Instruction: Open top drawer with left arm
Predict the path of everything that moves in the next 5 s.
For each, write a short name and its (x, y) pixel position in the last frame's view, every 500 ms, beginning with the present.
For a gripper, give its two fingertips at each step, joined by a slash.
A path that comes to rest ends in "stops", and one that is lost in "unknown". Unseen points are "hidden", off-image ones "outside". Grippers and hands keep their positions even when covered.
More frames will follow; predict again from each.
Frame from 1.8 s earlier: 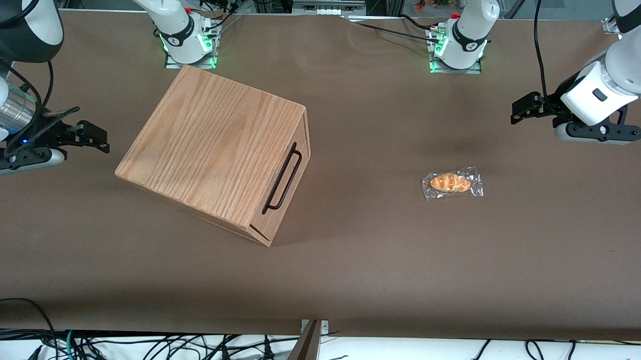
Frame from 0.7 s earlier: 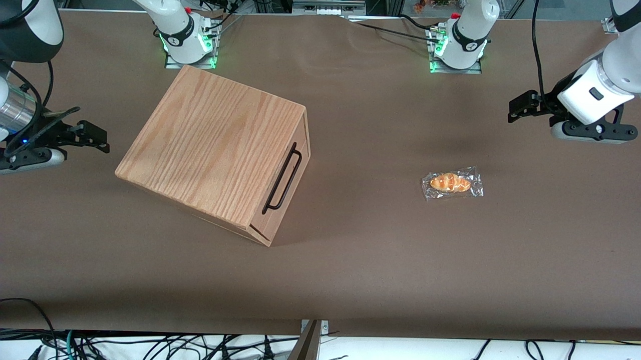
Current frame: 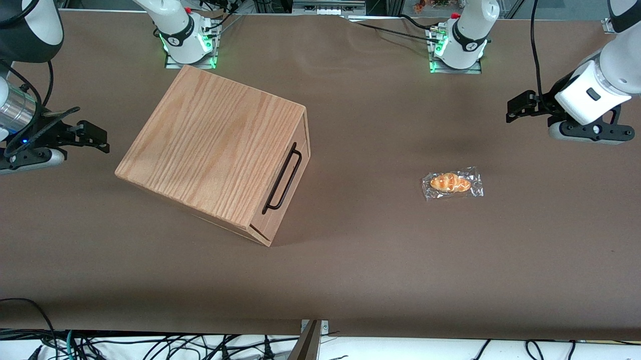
right gripper: (507, 121)/(508, 113) (451, 123)/(452, 112) (364, 167)/(363, 157) (309, 185)/(306, 175) (291, 184)/(289, 174) (285, 180)/(283, 171) (283, 177)/(281, 168) (282, 176)/(280, 170) (282, 176)/(281, 171) (286, 178)/(285, 173) (288, 179)/(287, 174)

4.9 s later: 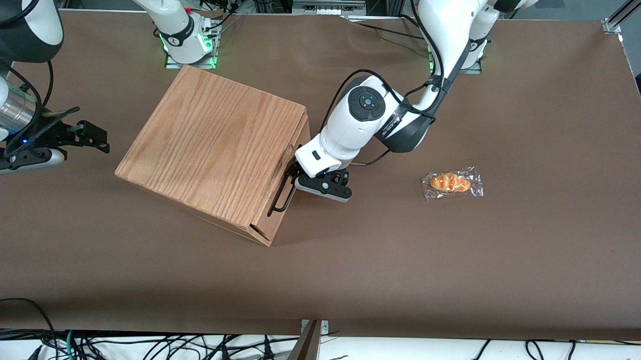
wooden top drawer with black handle: (231, 162) (234, 163) (237, 165) (241, 166) (246, 168) (249, 169) (253, 171) (254, 171) stops
right gripper: (287, 179)/(286, 174) (291, 180)/(290, 175) (294, 182)/(293, 177) (299, 184)/(298, 179) (303, 186)/(302, 181) (306, 187)/(305, 182) (310, 189)/(309, 184) (312, 189)/(311, 184) stops

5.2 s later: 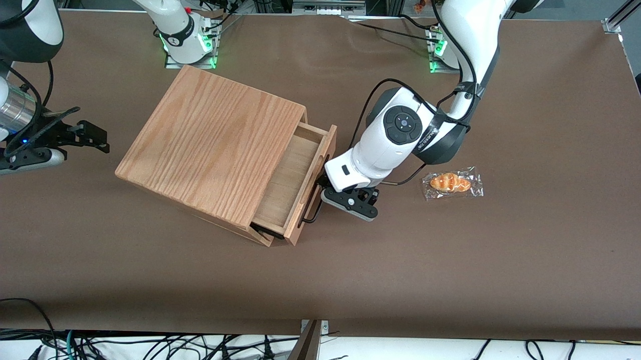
right gripper: (317, 188)/(316, 183) (318, 187)/(317, 182) (319, 186)/(318, 181) (321, 186)/(320, 181) (324, 186)/(323, 181) (326, 186)/(325, 181) (327, 186)/(326, 180) (332, 184)/(330, 177) (345, 175)/(343, 166) (397, 157)/(395, 147) (471, 146)/(468, 137)

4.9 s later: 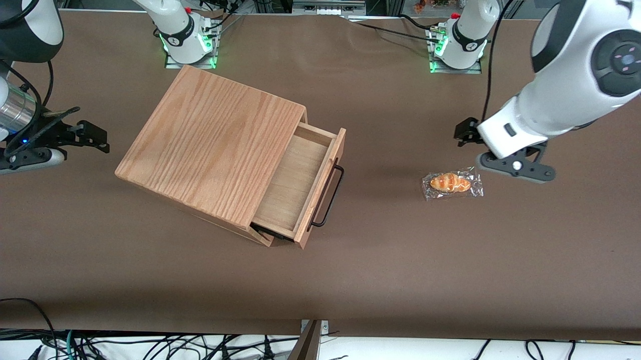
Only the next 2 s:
right gripper: (459, 146)/(456, 137) (504, 146)/(504, 137) (517, 144)/(517, 135) stops

